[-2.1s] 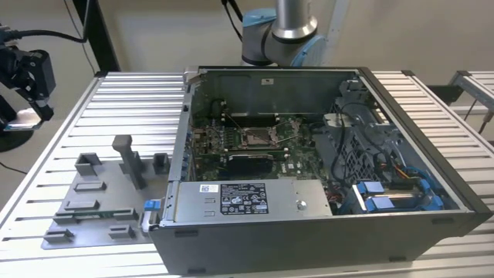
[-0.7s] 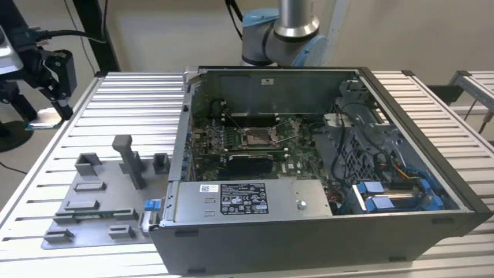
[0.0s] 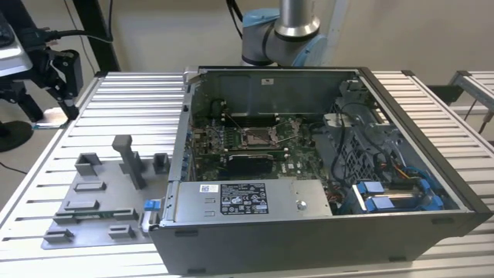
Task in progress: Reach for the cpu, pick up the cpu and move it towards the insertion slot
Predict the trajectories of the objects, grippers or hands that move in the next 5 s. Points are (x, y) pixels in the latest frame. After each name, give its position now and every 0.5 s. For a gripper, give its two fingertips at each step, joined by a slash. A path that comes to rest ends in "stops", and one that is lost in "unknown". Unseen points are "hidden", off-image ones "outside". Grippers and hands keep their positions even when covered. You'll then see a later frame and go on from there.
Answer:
square CPU chip: (52, 118) (57, 118) (66, 118) (78, 118) (90, 117) (103, 117) (114, 116) (125, 116) (137, 116) (152, 115) (167, 115)
gripper: (56, 117)/(56, 117) (61, 117)/(61, 117) (70, 117)/(70, 117) (82, 118)/(82, 118) (96, 118)/(96, 118) (108, 118)/(108, 118) (120, 118)/(120, 118) (130, 118)/(130, 118) (142, 118)/(142, 118) (157, 118)/(157, 118) (172, 118)/(172, 118)

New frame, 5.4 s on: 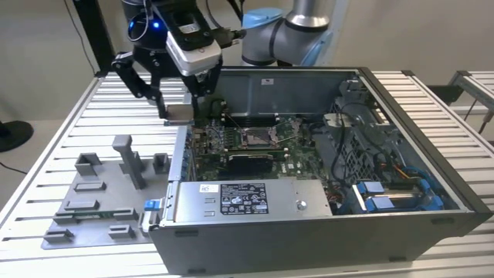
square CPU chip: (179, 114) (195, 114) (209, 114) (224, 113) (238, 113) (253, 113) (266, 112) (274, 112) (275, 112) (274, 110) (273, 106)
gripper: (184, 118)/(184, 118) (198, 118)/(198, 118) (212, 119)/(212, 119) (227, 119)/(227, 119) (240, 119)/(240, 119) (254, 119)/(254, 119) (268, 119)/(268, 119) (274, 119)/(274, 119) stops

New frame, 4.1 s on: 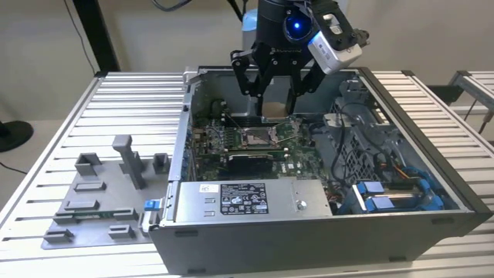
square CPU chip: (275, 112) (274, 109) (273, 106) (272, 103) (271, 100) (270, 95) (269, 91) (268, 88) (268, 85) (268, 82) (267, 77)
gripper: (274, 119)/(274, 119) (274, 119)/(274, 119) (274, 116)/(274, 116) (272, 112)/(272, 112) (271, 107)/(271, 107) (270, 103)/(270, 103) (269, 98)/(269, 98) (268, 94)/(268, 94) (268, 91)/(268, 91) (268, 87)/(268, 87) (267, 83)/(267, 83)

